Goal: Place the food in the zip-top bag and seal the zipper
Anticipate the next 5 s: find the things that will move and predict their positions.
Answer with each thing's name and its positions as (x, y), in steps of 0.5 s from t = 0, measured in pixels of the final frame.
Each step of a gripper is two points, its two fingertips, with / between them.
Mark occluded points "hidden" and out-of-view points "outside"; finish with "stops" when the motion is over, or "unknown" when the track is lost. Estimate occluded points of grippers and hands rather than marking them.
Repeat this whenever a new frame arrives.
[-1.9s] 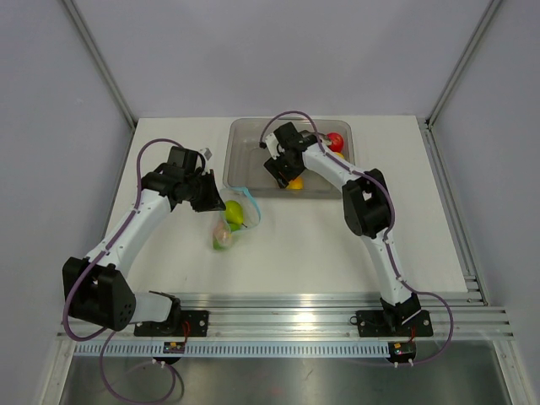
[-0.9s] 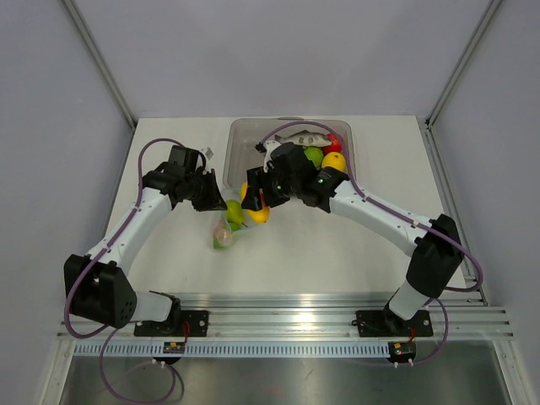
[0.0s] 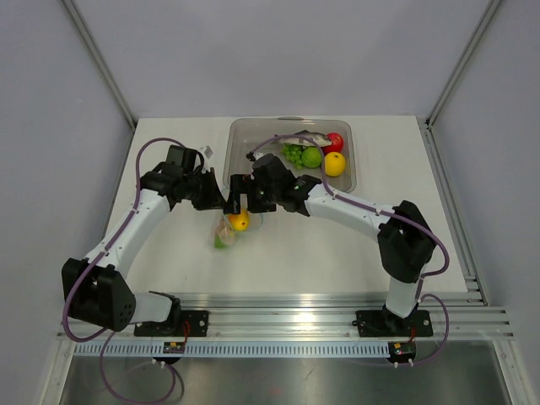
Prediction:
orange-yellow mango: (239, 218) (239, 220) (239, 220) (248, 223) (253, 226) (253, 227) (256, 219) (259, 220) (263, 222) (280, 222) (282, 230)
clear zip-top bag with blue zipper: (235, 218) (237, 218) (236, 218) (247, 216) (252, 217) (255, 220) (261, 217) (263, 219) (260, 225) (278, 230) (277, 237)
green pear: (235, 214) (235, 212) (235, 212) (246, 209) (253, 209) (259, 213) (278, 217) (277, 220) (274, 232) (291, 236) (287, 248)
pale pink egg: (225, 233) (225, 235) (225, 235) (245, 240) (251, 242) (250, 248) (254, 238) (255, 240) (247, 236) (260, 245) (255, 244)
green leaf-shaped vegetable: (224, 237) (223, 237) (223, 237) (247, 238) (256, 241) (261, 242) (268, 241) (267, 243) (249, 248) (268, 255) (259, 257)
robot's left gripper: (227, 205)/(227, 205) (227, 206)/(227, 206) (227, 206)/(227, 206) (242, 213)/(242, 213) (253, 214)/(256, 214) (240, 214)/(251, 215) (229, 236)/(246, 243) (242, 233)/(250, 236) (254, 218)/(255, 219) (262, 230)/(262, 231) (266, 230)/(266, 231)
robot's right gripper: (226, 211)/(250, 209) (247, 204)/(260, 202) (257, 221)/(263, 220) (253, 211)/(253, 211) (255, 208)/(255, 208) (264, 215)/(264, 215) (268, 208)/(268, 208) (272, 211)/(272, 211) (272, 213)/(291, 213) (302, 210)/(325, 200) (303, 222)/(317, 203)

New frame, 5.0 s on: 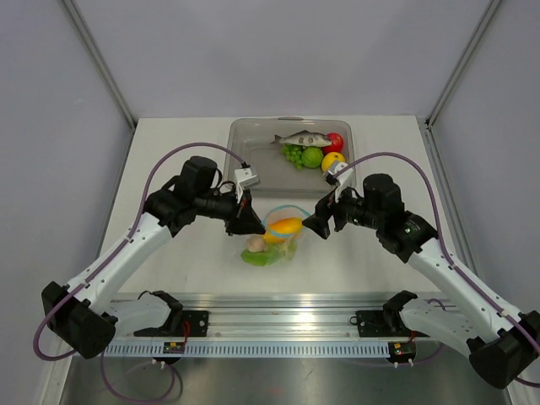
orange-yellow mango: (283, 230) (279, 240) (281, 236) (285, 237) (289, 240) (287, 251) stops
clear zip-top bag with blue zipper: (277, 236) (273, 245) (277, 240) (278, 242) (285, 244) stops
green pear: (288, 247) (283, 256) (288, 251) (290, 253) (295, 245) (304, 241) stops
pale pink egg: (256, 244) (251, 250) (256, 248) (256, 248) (265, 237) (268, 240) (267, 239) stops
green leaf-shaped vegetable: (260, 256) (252, 264) (261, 262) (260, 262) (270, 251) (282, 248) stops
robot's left gripper: (266, 230)/(266, 230) (265, 234)/(265, 235) (266, 234)/(266, 234) (265, 234)/(265, 235) (264, 224)/(267, 243) (250, 219)/(262, 237) (242, 221)/(255, 241) (244, 224)/(258, 244) (246, 225)/(259, 243) (249, 223)/(261, 241) (256, 239)/(265, 254)
robot's right gripper: (303, 221)/(318, 203) (292, 213)/(304, 191) (284, 227)/(289, 207) (280, 218)/(281, 215) (283, 221)/(283, 221) (280, 228)/(280, 228) stops

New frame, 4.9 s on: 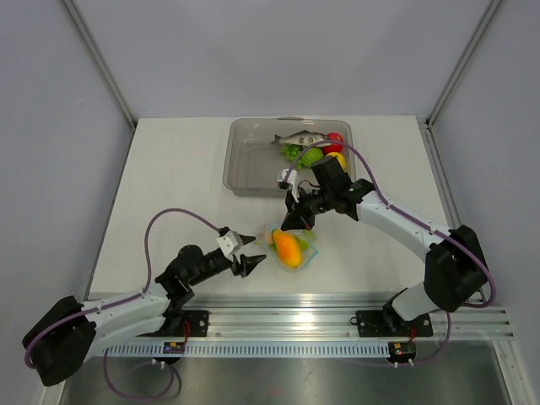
orange-yellow mango: (287, 248) (289, 248) (292, 247) (297, 232) (299, 228) (299, 232) (302, 232) (302, 232) (302, 232) (300, 232) (294, 236)
clear zip-top bag with blue zipper: (287, 246) (288, 246) (292, 245) (295, 236) (295, 234) (296, 234) (296, 234) (297, 235) (295, 236) (293, 238) (290, 239)
green pear: (305, 238) (306, 238) (306, 236) (303, 237) (302, 238) (302, 237) (302, 238) (302, 239) (301, 239) (299, 241) (295, 245)
pale pink egg: (265, 236) (265, 235) (269, 236) (272, 235) (275, 238) (276, 238) (276, 239) (277, 239) (276, 242) (274, 245) (268, 242)
robot's left gripper: (256, 238)/(266, 254) (256, 240)/(265, 253) (264, 243)/(264, 244) (266, 236)/(266, 236) (270, 235)/(270, 235) (269, 235)/(269, 235) (269, 235)/(269, 235) (267, 234)/(273, 245) (274, 230)/(280, 242) (274, 236)/(275, 240) (267, 236)/(267, 236)
robot's right gripper: (282, 228)/(282, 228) (282, 229)/(282, 229) (282, 227)/(282, 227) (287, 222)/(293, 209) (283, 232)/(287, 216) (274, 241)/(274, 224) (270, 233)/(270, 232) (270, 235)/(270, 233) stops

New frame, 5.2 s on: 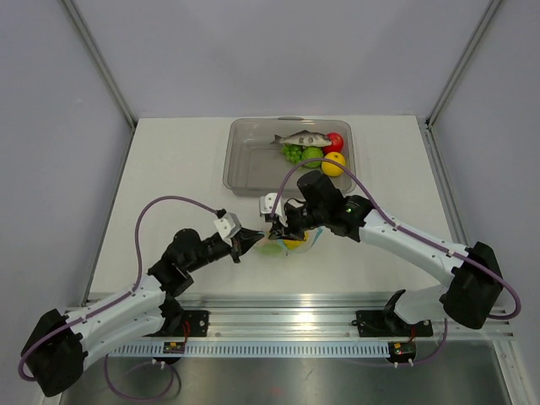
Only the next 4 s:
orange-yellow mango: (292, 239) (282, 242) (276, 235) (285, 244) (284, 234) (295, 205) (301, 235) (301, 251) (301, 251)
clear zip-top bag with blue zipper: (289, 240) (275, 245) (267, 235) (280, 244) (279, 235) (291, 208) (295, 233) (294, 247) (294, 247)
green pear: (294, 246) (284, 261) (280, 249) (297, 257) (297, 247) (314, 212) (317, 226) (319, 236) (319, 236)
pale pink egg: (265, 240) (252, 234) (246, 226) (262, 238) (260, 230) (274, 207) (292, 220) (300, 224) (300, 224)
green leaf-shaped vegetable: (272, 249) (256, 250) (254, 240) (270, 250) (270, 242) (286, 215) (288, 215) (283, 223) (283, 223)
robot's left gripper: (263, 233)/(263, 233) (248, 216)/(248, 216) (235, 208)/(235, 208) (220, 201)/(220, 201) (232, 196)/(232, 196) (227, 163)/(227, 163) (216, 170)/(241, 179) (211, 184)/(238, 190) (203, 183)/(231, 187)
robot's right gripper: (270, 236)/(269, 235) (279, 231)/(279, 229) (293, 239)/(293, 237) (309, 252)/(310, 250) (310, 231)/(311, 230) (314, 199)/(315, 197) (319, 213)/(343, 194) (350, 186)/(381, 190) (359, 187)/(390, 196)

